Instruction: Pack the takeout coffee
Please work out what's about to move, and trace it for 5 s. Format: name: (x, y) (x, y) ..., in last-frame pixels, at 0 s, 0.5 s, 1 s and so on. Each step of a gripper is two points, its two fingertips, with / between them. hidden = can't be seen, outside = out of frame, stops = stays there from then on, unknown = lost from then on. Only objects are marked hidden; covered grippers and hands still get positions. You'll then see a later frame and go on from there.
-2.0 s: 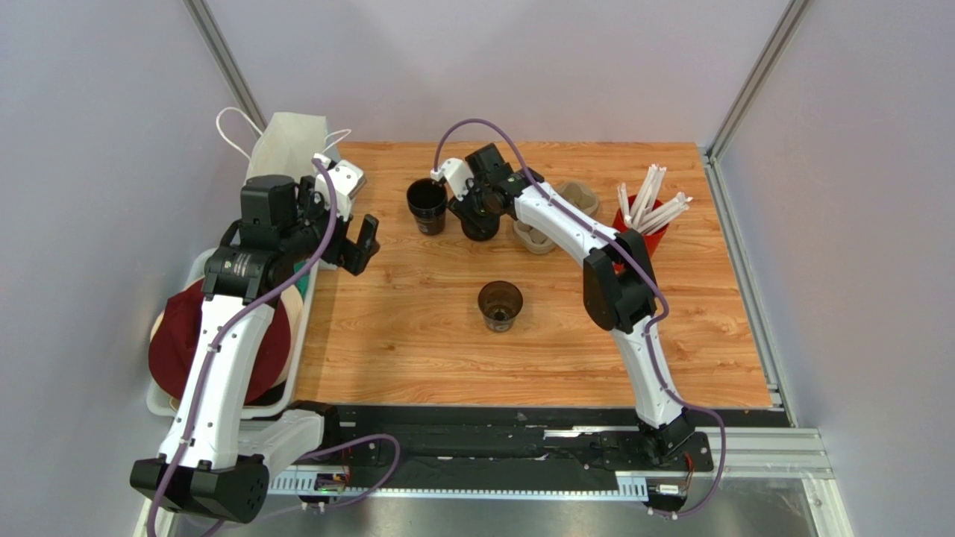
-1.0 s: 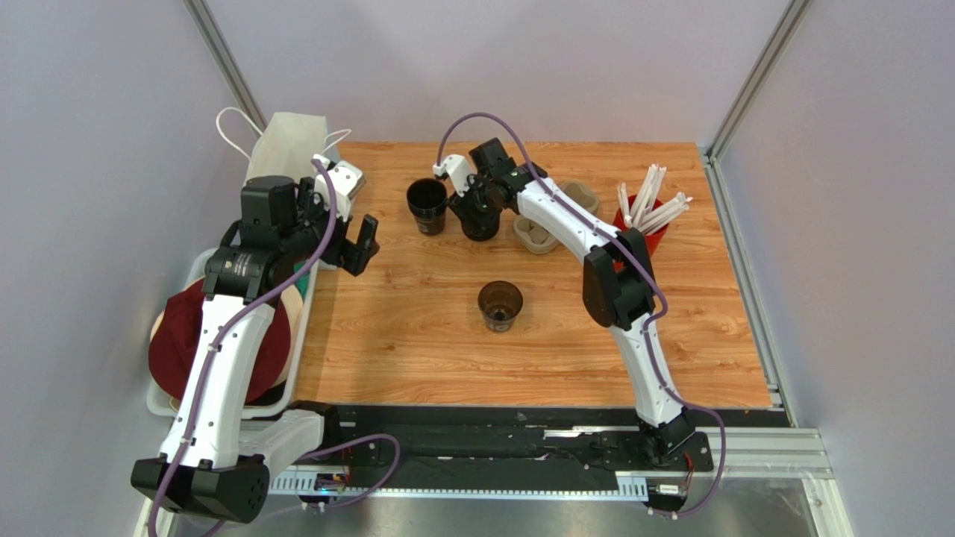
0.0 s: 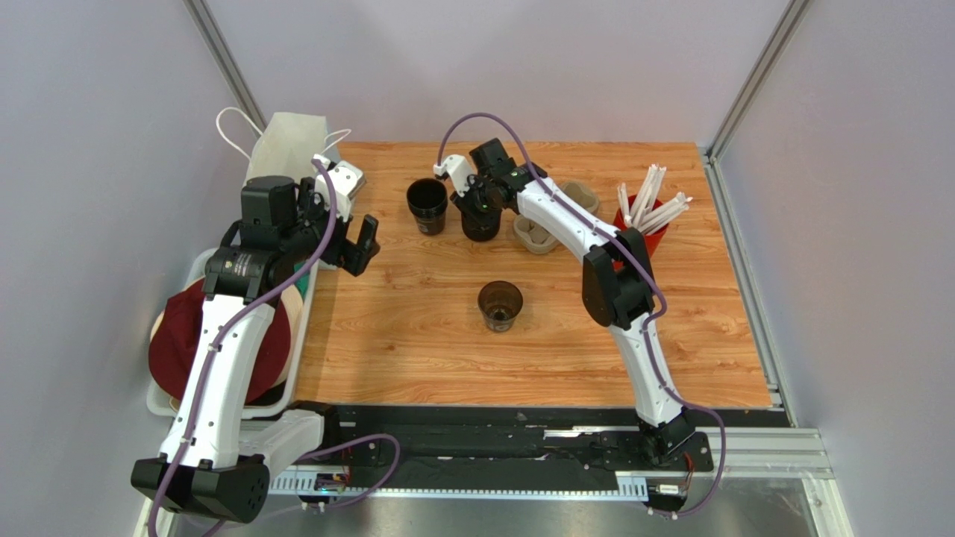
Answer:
black coffee lid: (479, 213) (479, 213) (479, 212) (482, 209) (488, 205) (486, 198) (487, 217) (494, 239) (500, 248) (505, 248) (510, 245)
robot's left gripper: (340, 222)/(378, 246) (341, 222)/(379, 247) (342, 222)/(379, 247) (342, 222)/(379, 246) (342, 221)/(379, 246) (346, 211)/(380, 241) (385, 179)/(399, 228) (455, 209)/(441, 262) (491, 206)/(473, 258) (517, 227)/(495, 272) (517, 236)/(501, 270)
robot's right gripper: (472, 226)/(474, 223) (471, 224)/(474, 220) (470, 225)/(473, 221) (475, 218)/(476, 216) (477, 210)/(479, 209) (477, 209)/(479, 208) (492, 232)/(492, 231) (504, 256)/(503, 254) (508, 268)/(508, 265) (511, 266)/(510, 264) (520, 262)/(519, 259)

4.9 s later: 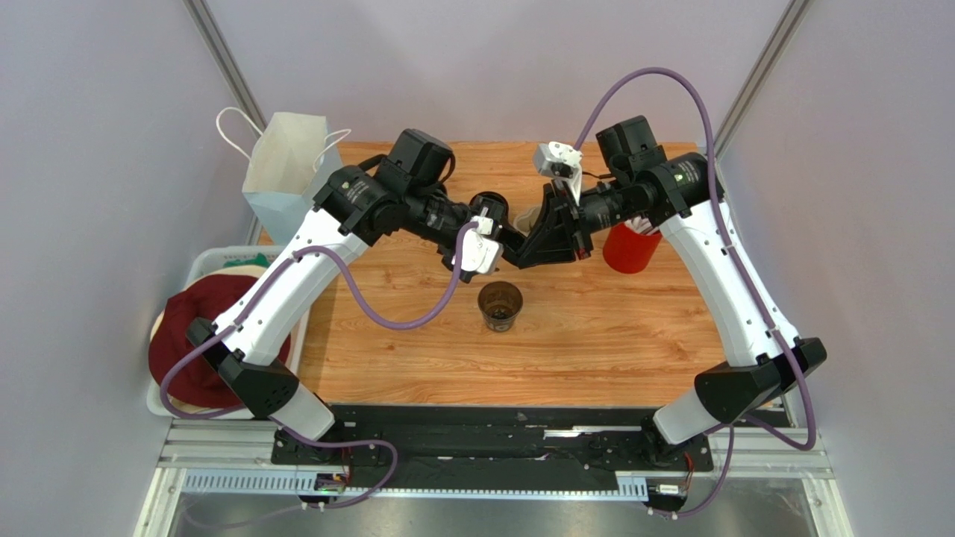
black coffee lid: (510, 245) (508, 245) (505, 240) (498, 236) (500, 233) (509, 234) (510, 234) (509, 234) (508, 235) (511, 256) (508, 273)
robot's left gripper: (517, 235)/(500, 271) (516, 244)/(508, 260) (507, 245)/(503, 257) (476, 229)/(479, 237) (501, 243)/(504, 246) (505, 245)/(509, 248) (505, 245)/(509, 247) (503, 244)/(506, 246) (501, 242)/(506, 246) (490, 218)/(503, 229) (400, 180)/(419, 186)
robot's right gripper: (519, 262)/(518, 259) (523, 262)/(522, 260) (549, 247)/(553, 218) (540, 261)/(553, 221) (526, 271)/(530, 242) (503, 290)/(503, 261) (504, 280)/(505, 255) (504, 269)/(505, 254) (503, 259)/(503, 258) (509, 266)/(509, 266) (512, 282)/(512, 282)

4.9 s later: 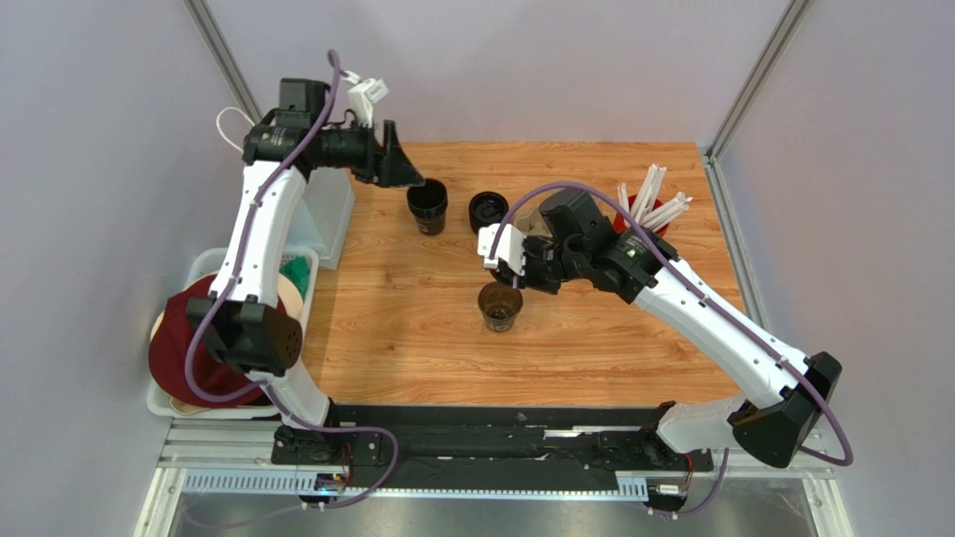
black coffee lid: (509, 272) (500, 282) (501, 295) stops
robot's left gripper: (408, 175)/(426, 181) (372, 181)/(399, 198) (332, 184)/(367, 203) (326, 195)/(362, 213) (326, 195)/(361, 212) (326, 195)/(361, 212) (326, 195)/(361, 213) (326, 195)/(361, 213) (326, 195)/(361, 212) (351, 197)/(380, 215) (442, 254)/(461, 271)
robot's right gripper: (513, 279)/(513, 278) (504, 295)/(504, 294) (505, 312)/(505, 311) (501, 312)/(501, 312) (499, 308)/(499, 308) (499, 310)/(499, 309) (500, 313)/(500, 311) (500, 317)/(501, 304) (501, 313)/(502, 305) (525, 273)/(533, 246) (555, 297)/(570, 279)

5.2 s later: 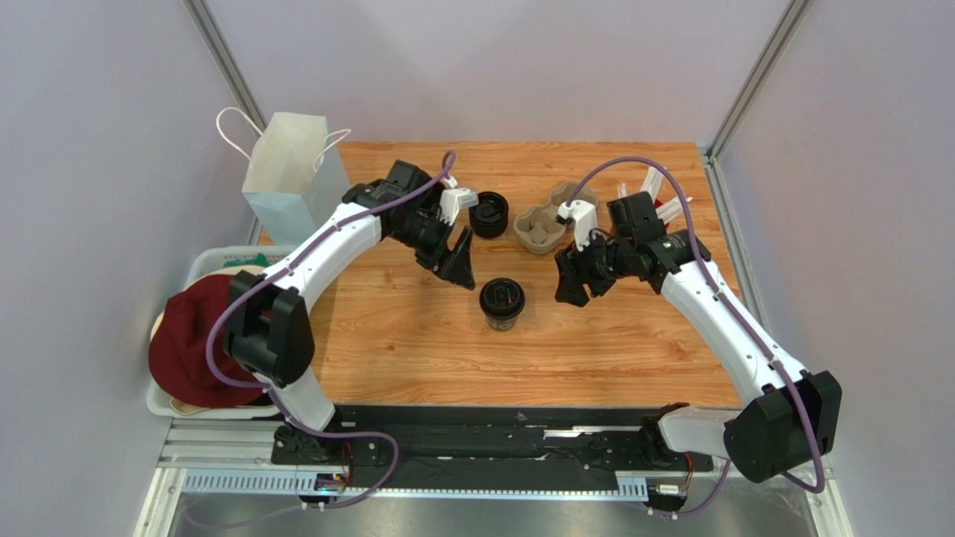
robot's left gripper: (457, 275)/(475, 288) (479, 283)/(497, 293) (486, 286)/(504, 297) (487, 286)/(505, 297) (488, 290)/(505, 300) (491, 292)/(505, 300) stops
robot's right gripper: (557, 298)/(573, 282) (555, 303)/(571, 289) (553, 303)/(568, 290) (553, 303)/(567, 290) (552, 304)/(567, 292) (545, 303)/(557, 296) (525, 293)/(532, 290) (523, 295)/(527, 294) (523, 295)/(528, 295) (523, 284)/(529, 283) (519, 275)/(524, 274)

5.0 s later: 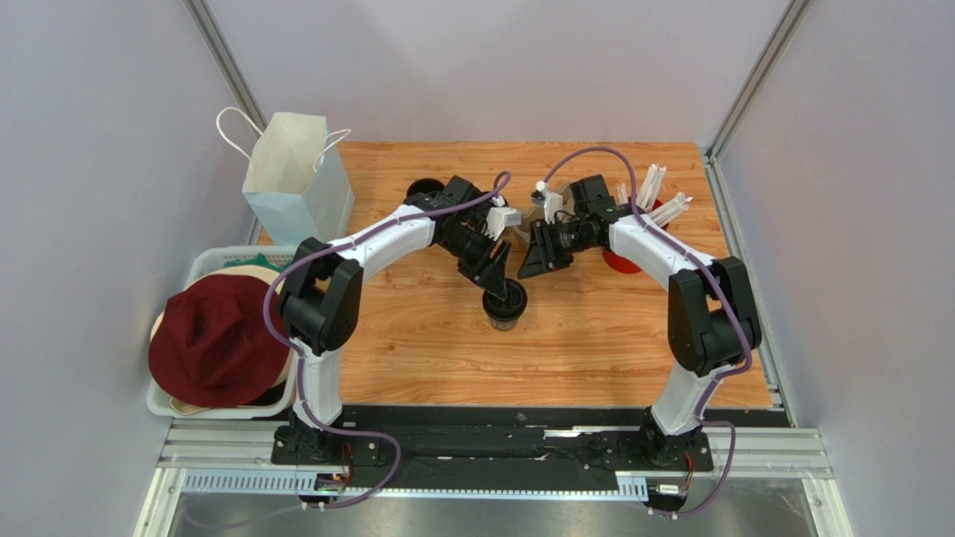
robot's left gripper: (496, 292)/(506, 299) (496, 292)/(506, 299) (496, 292)/(505, 299) (496, 291)/(505, 298) (496, 291)/(505, 298) (495, 289)/(504, 296) (492, 288)/(505, 297) (490, 285)/(504, 296) (493, 282)/(506, 293) (469, 267)/(484, 277) (466, 276)/(481, 287)
robot's right gripper: (518, 276)/(524, 275) (514, 281)/(520, 279) (513, 281)/(520, 279) (514, 283)/(521, 280) (520, 283)/(531, 277) (519, 288)/(532, 281) (511, 298)/(528, 290) (509, 299)/(527, 291) (509, 299)/(526, 292) (505, 293)/(523, 287) (505, 297)/(515, 293)

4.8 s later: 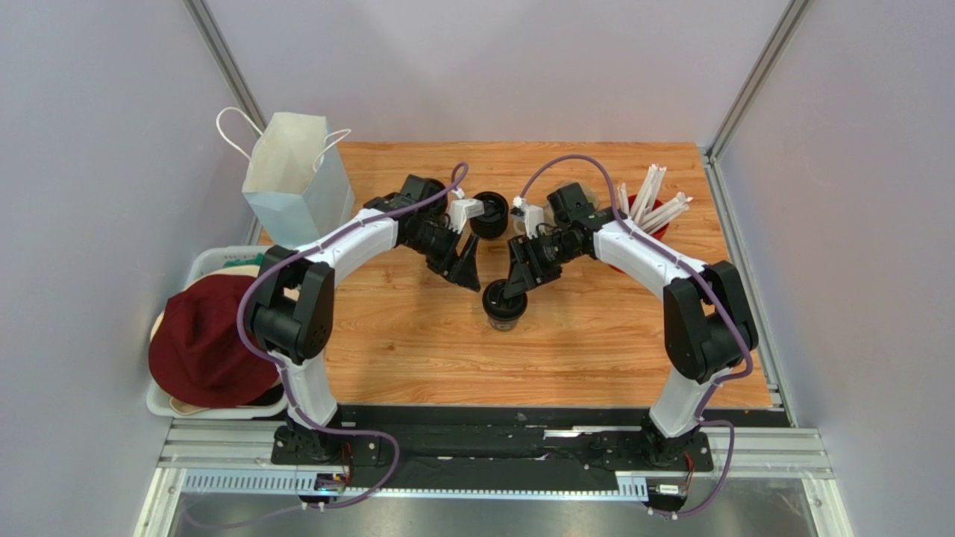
robot's left gripper: (465, 279)/(480, 289) (468, 277)/(482, 287) (470, 288)/(482, 297) (472, 292)/(482, 299) (473, 296)/(482, 301) (473, 301)/(481, 304) (473, 290)/(485, 298) (477, 268)/(487, 280) (475, 268)/(486, 280) (474, 266)/(485, 278) (433, 216)/(454, 233)
robot's right gripper: (505, 296)/(519, 290) (505, 297)/(513, 293) (501, 297)/(508, 292) (500, 297)/(508, 292) (500, 298)/(507, 292) (499, 299)/(506, 293) (503, 298)/(510, 292) (505, 292)/(515, 286) (513, 286)/(532, 274) (512, 287)/(530, 275) (519, 268)/(535, 246)

